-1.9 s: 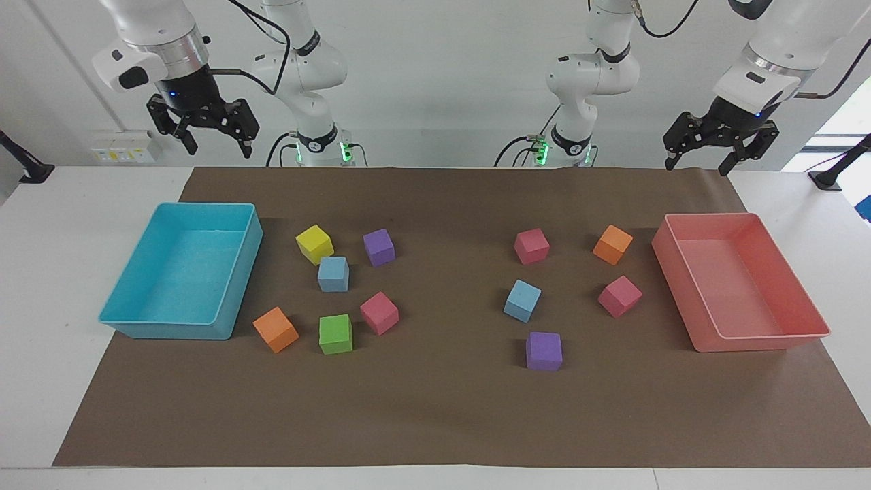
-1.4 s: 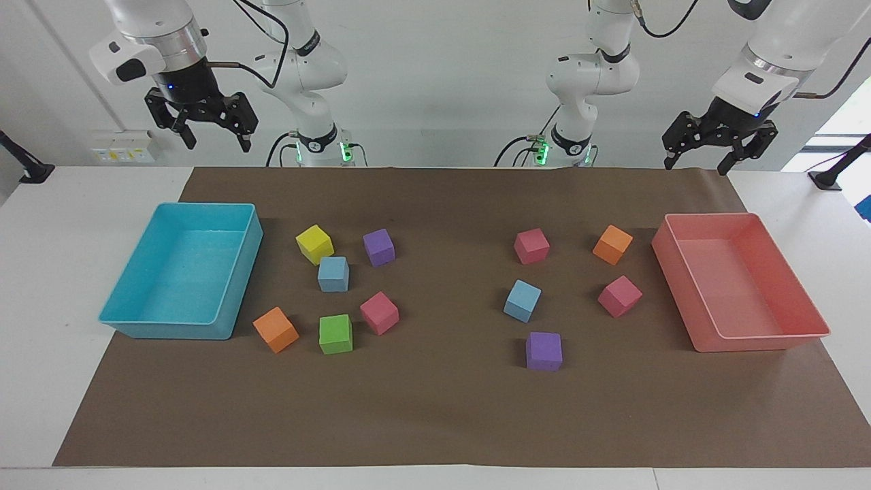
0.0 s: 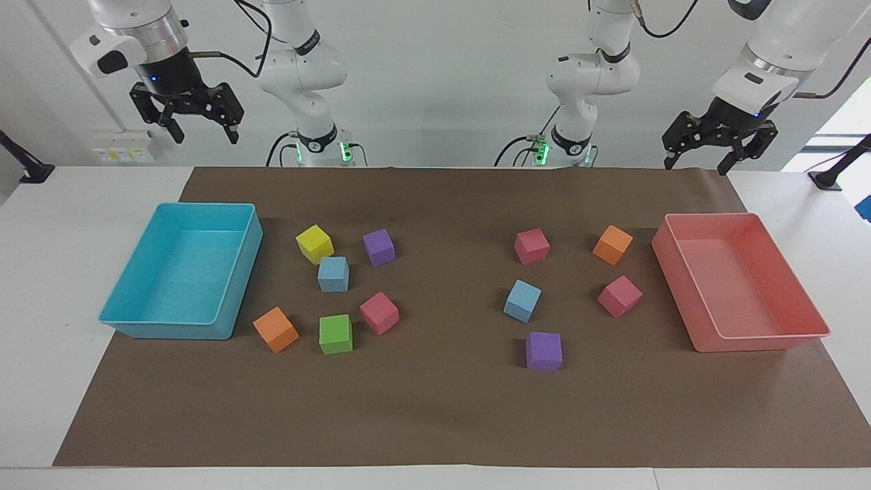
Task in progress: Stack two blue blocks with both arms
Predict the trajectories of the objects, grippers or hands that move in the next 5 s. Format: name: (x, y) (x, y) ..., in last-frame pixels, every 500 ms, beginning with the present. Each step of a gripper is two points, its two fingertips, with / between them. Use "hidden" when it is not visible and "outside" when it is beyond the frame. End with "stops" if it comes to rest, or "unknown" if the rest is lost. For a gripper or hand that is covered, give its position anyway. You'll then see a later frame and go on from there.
robot's left gripper: (672, 166)/(721, 170) (672, 166)/(721, 170) (672, 166)/(721, 170) (672, 166)/(721, 170) (672, 165)/(721, 170) (672, 165)/(721, 170) (667, 164)/(717, 169) (662, 165)/(712, 170) (654, 173)/(706, 180) (649, 186)/(701, 193) (652, 168)/(703, 174)

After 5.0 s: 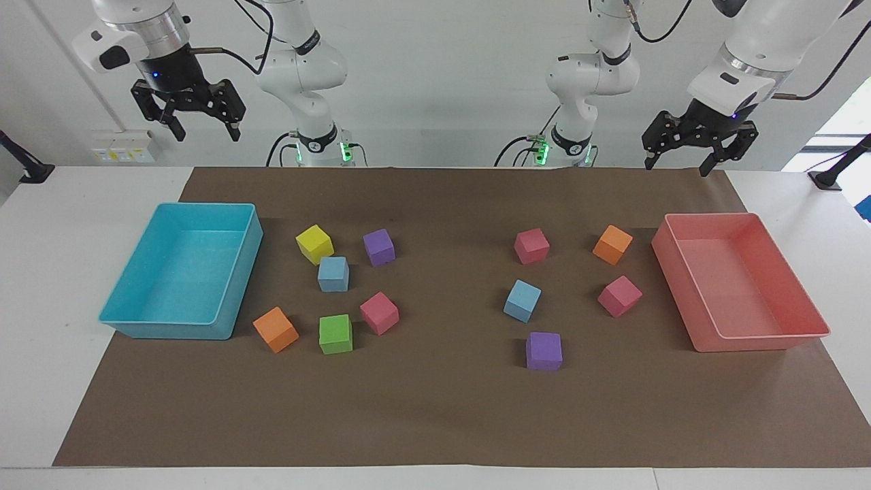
robot's right gripper: (184, 137)/(235, 138) (184, 137)/(235, 138) (184, 137)/(235, 138) (184, 137)/(235, 138) (184, 137)/(235, 138) (184, 137)/(235, 138) (184, 134)/(235, 134) (212, 167)/(262, 165) (240, 216)/(288, 216) (294, 272)/(336, 274) (301, 272)/(339, 275)

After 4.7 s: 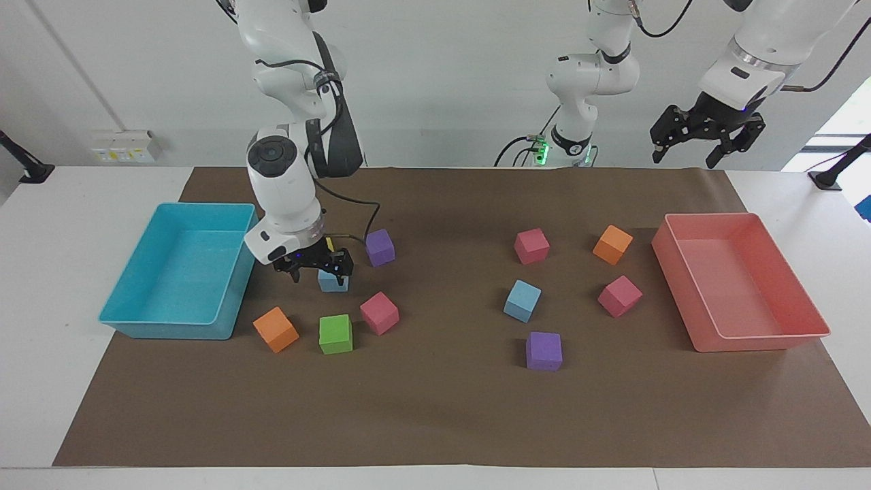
blue block: (333, 274) (333, 274) (333, 274) (333, 274) (332, 275) (330, 274) (337, 271) (391, 275) (445, 282) stops
robot's right gripper: (299, 279)/(339, 282) (304, 267)/(341, 271) (314, 268)/(350, 271) (316, 267)/(351, 269) (323, 269)/(344, 269) (321, 267)/(342, 267) (325, 264)/(348, 263) (383, 269)/(405, 271) (434, 275)/(455, 277) stops

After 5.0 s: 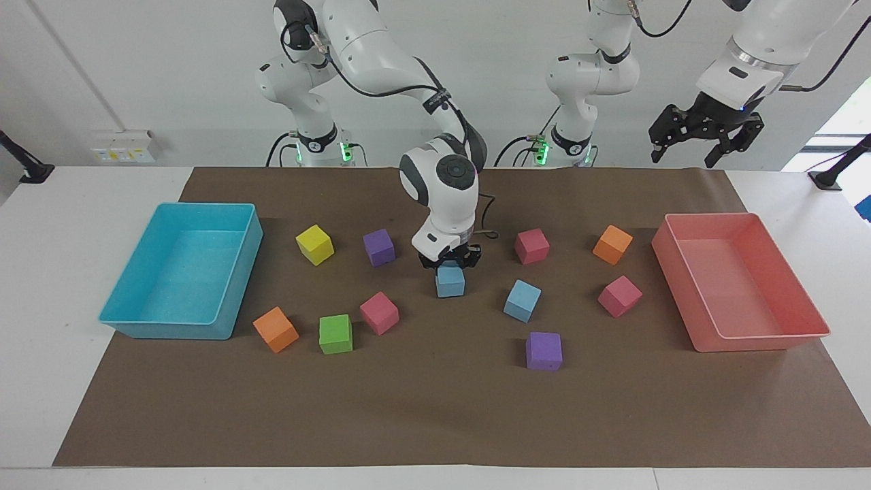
robot's left gripper: (659, 159)/(709, 163) (661, 161)/(711, 165) (663, 164)/(715, 168) (662, 164)/(713, 168) (661, 167)/(713, 172) (639, 188)/(691, 194) (598, 225)/(648, 233) (549, 258)/(593, 267) (510, 270)/(549, 282) (512, 278)/(551, 290) (512, 285)/(549, 298)
robot's right gripper: (438, 274)/(457, 274) (437, 273)/(457, 273) (432, 272)/(461, 272) (424, 267)/(462, 267) (366, 263)/(408, 264) (289, 234)/(334, 235) (222, 194)/(264, 200) (193, 173)/(237, 180) (170, 168)/(214, 173) (169, 158)/(221, 160) (169, 153)/(221, 155)

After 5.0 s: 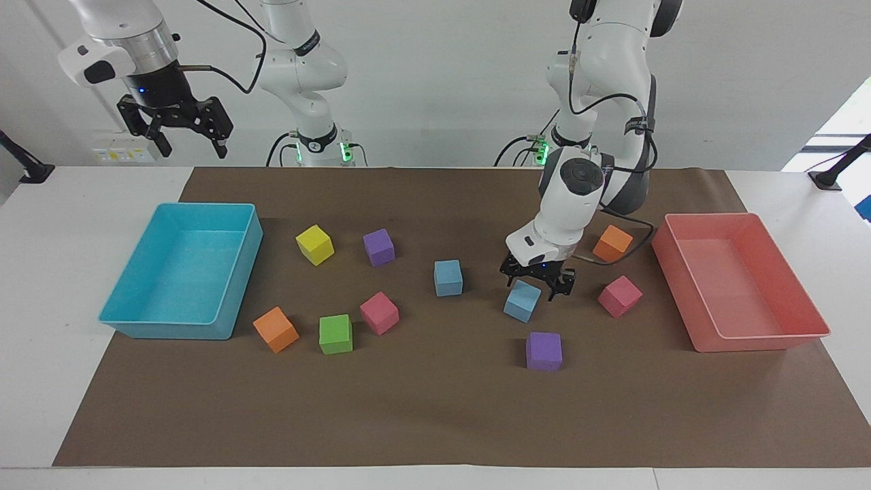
blue block: (523, 301) (523, 301) (523, 301) (521, 302) (524, 306) (523, 289) (493, 270) (456, 259) (455, 263) stops
robot's left gripper: (512, 286)/(549, 298) (508, 294)/(544, 307) (504, 295)/(540, 308) (505, 299)/(538, 310) (511, 308)/(534, 315) (514, 291)/(538, 295) (475, 274)/(500, 274) (441, 266)/(465, 264) (441, 271)/(464, 268) stops

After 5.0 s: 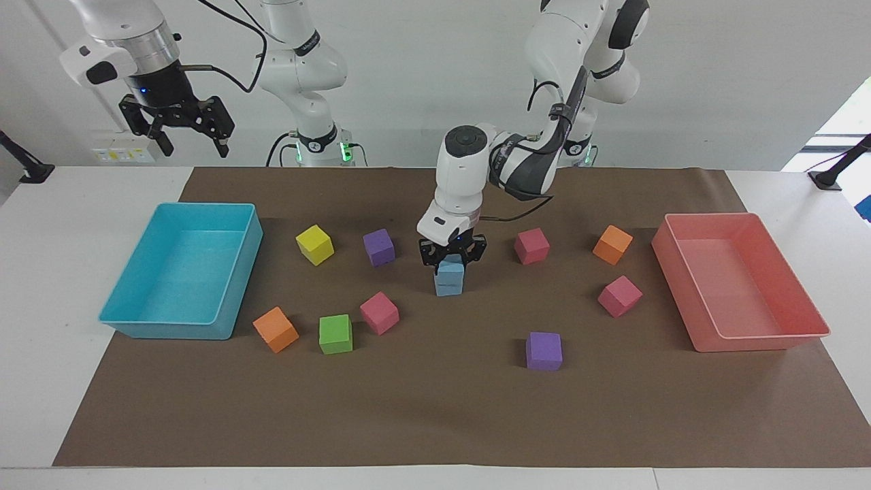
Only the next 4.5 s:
robot's left gripper: (437, 273)/(461, 271) (436, 272)/(459, 269) (436, 270)/(459, 266) (434, 268)/(456, 263) (436, 265)/(458, 260) (435, 266)/(457, 261) (435, 266)/(457, 261) (428, 265)/(464, 258) (444, 249)/(483, 243) (556, 228)/(602, 231)

